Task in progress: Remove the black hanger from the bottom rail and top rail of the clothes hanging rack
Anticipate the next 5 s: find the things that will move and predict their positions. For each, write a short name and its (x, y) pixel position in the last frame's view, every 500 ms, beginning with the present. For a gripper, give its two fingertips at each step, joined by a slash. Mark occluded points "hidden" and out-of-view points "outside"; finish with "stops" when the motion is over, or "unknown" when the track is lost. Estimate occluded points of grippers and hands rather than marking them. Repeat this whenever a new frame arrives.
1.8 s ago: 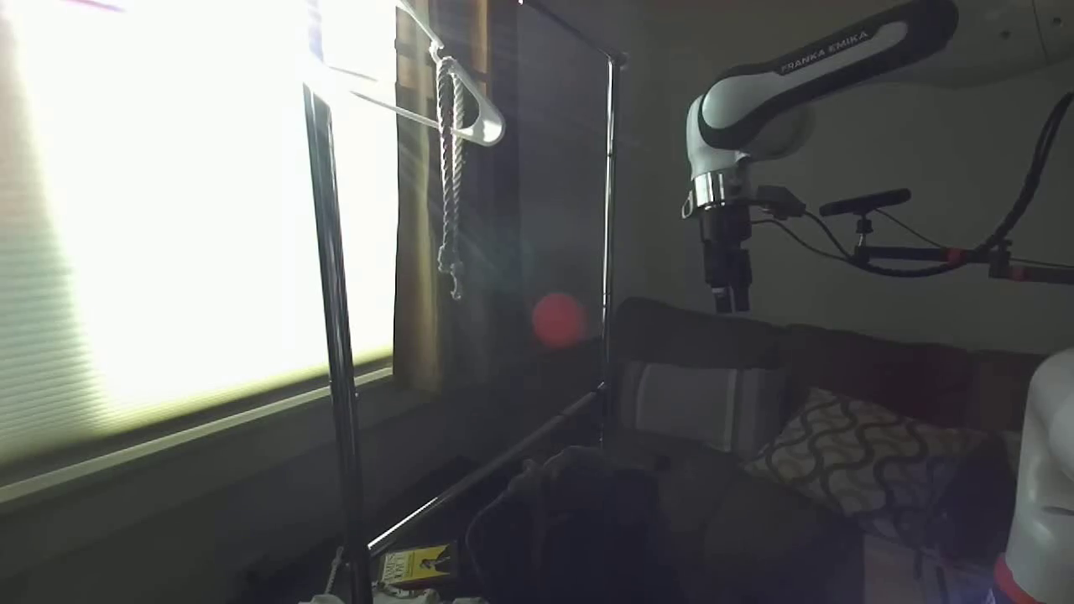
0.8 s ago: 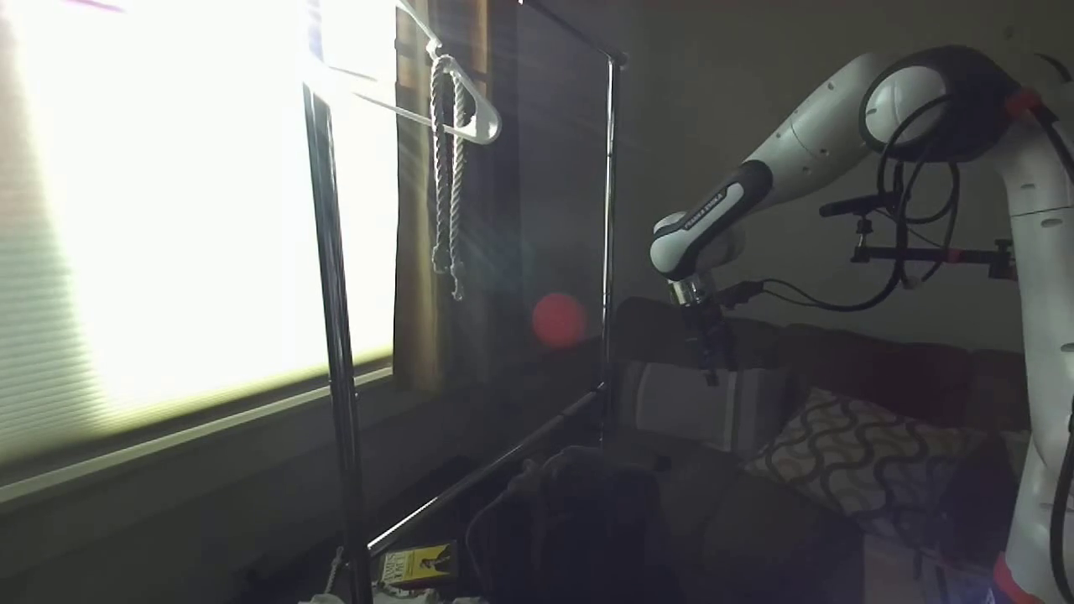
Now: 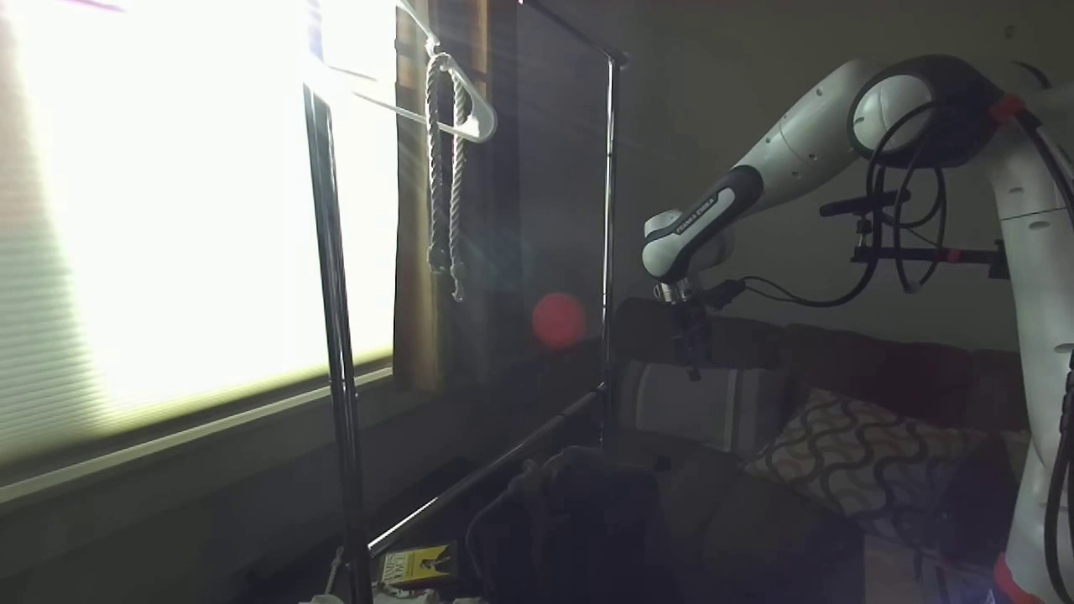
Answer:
black hanger: (587, 461) (587, 461) (587, 461) (587, 461) (587, 461) (587, 461) (587, 461) (587, 461) (588, 460) (601, 450) (637, 427)
gripper: (713, 364)/(699, 380) (686, 367)/(683, 383) (666, 409)/(668, 420) (650, 413)/(656, 424) (677, 428)/(691, 439) (664, 436)/(677, 451) (650, 443)/(658, 455) (642, 452)/(646, 461) (642, 455)/(642, 456) (643, 450)/(643, 451) (688, 439)/(689, 440)

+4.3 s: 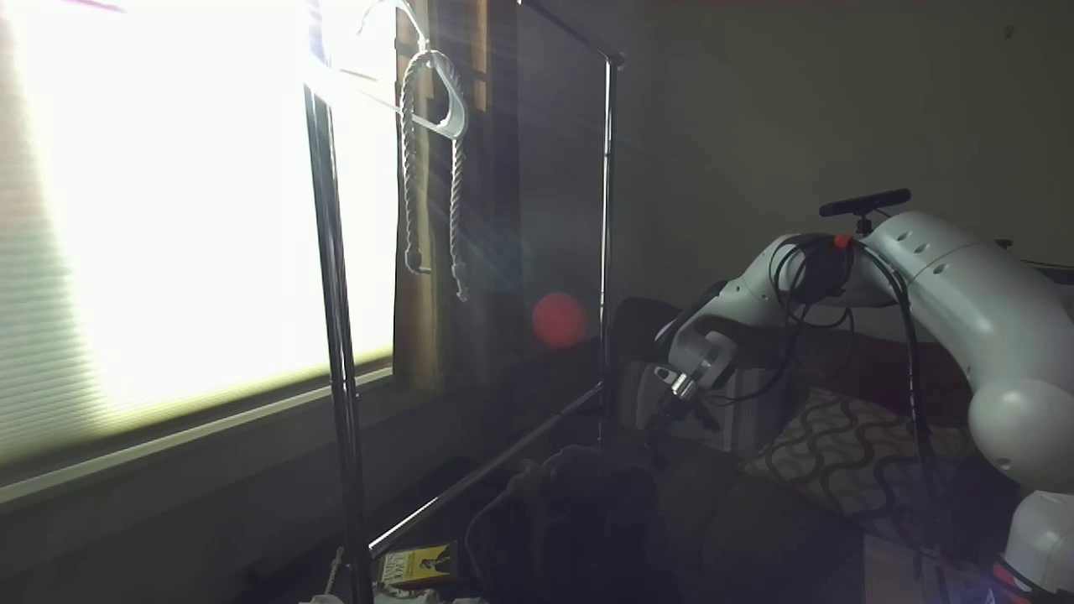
black hanger: (589, 458) (625, 435) (661, 411) (689, 385) (684, 346) (645, 311) (619, 268) (615, 247) (598, 205) (603, 166) (615, 136)
gripper: (641, 453)/(641, 454) (669, 441)/(670, 442) (712, 429)/(714, 430) (746, 391)/(748, 392) (741, 368)/(743, 369) (705, 333)/(706, 334) (683, 287)/(684, 287) (684, 279)/(685, 280) (664, 225)/(665, 225) (669, 178)/(670, 178) (679, 162)/(680, 162)

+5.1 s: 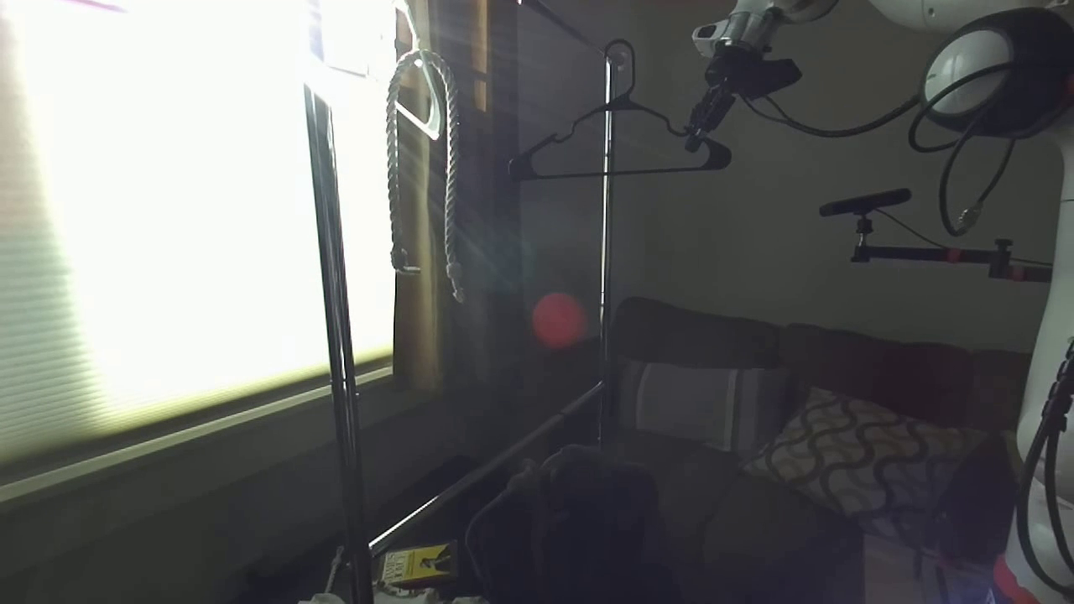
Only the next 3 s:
black hanger: (619, 129) (627, 110) (632, 93) (612, 86) (596, 80) (585, 85) (594, 106)
gripper: (691, 153)/(692, 153) (708, 144)/(709, 143) (696, 117)/(696, 115) (671, 112)/(671, 110) (653, 104)/(653, 103) (640, 110)/(639, 108) (669, 99)/(664, 89)

